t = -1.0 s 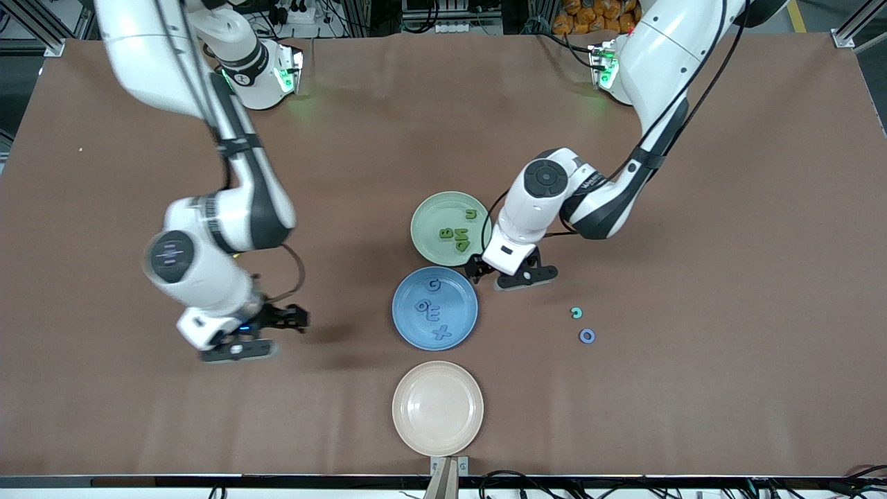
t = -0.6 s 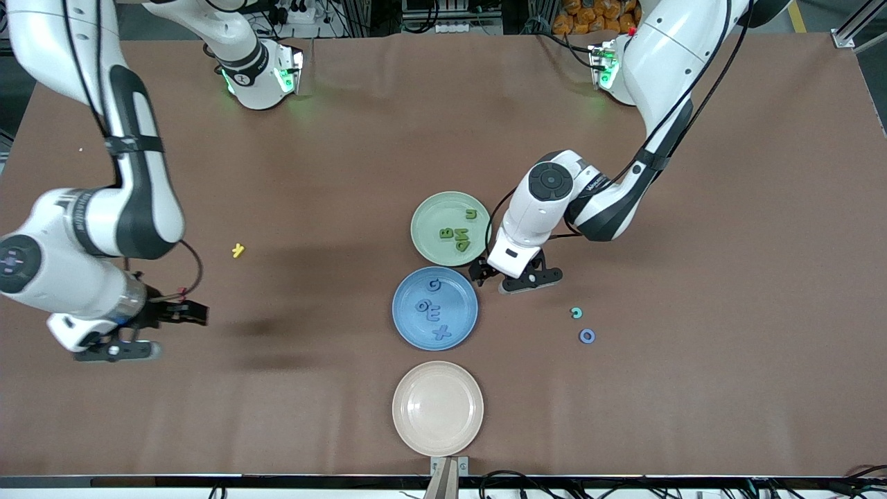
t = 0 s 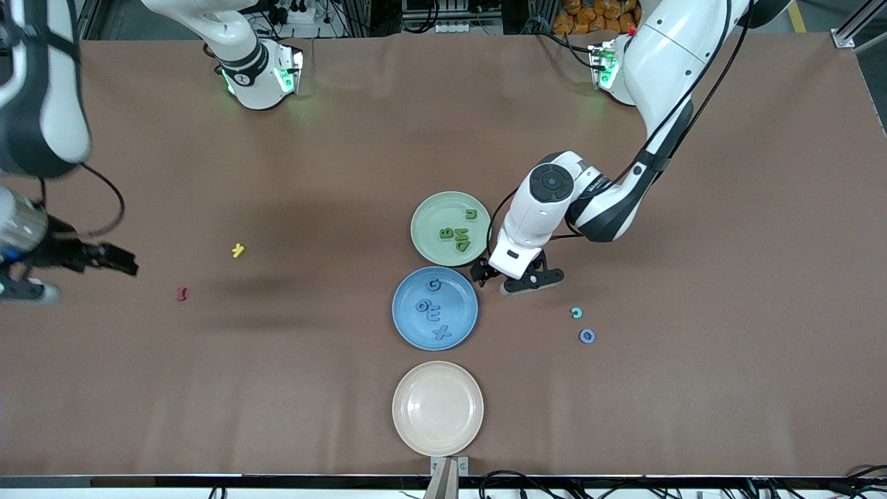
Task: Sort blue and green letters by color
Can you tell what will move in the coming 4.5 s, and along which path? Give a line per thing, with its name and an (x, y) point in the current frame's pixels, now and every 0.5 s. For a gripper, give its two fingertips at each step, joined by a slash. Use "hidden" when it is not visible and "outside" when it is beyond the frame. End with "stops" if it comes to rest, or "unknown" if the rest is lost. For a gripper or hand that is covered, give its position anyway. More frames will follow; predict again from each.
robot's left gripper: (480, 284)/(516, 276) (501, 298)/(537, 289) (540, 309)/(578, 298) (592, 309)/(634, 299) (629, 283)/(674, 278) (699, 248)/(750, 243) (730, 208)/(787, 206) (749, 181)/(810, 182) stops
robot's right gripper: (89, 272)/(136, 275) (43, 182)/(95, 185) outside/(61, 147) (22, 180)/(83, 183) (33, 182)/(94, 184) (35, 184)/(96, 185) (28, 186)/(88, 188) (19, 189)/(79, 192) stops

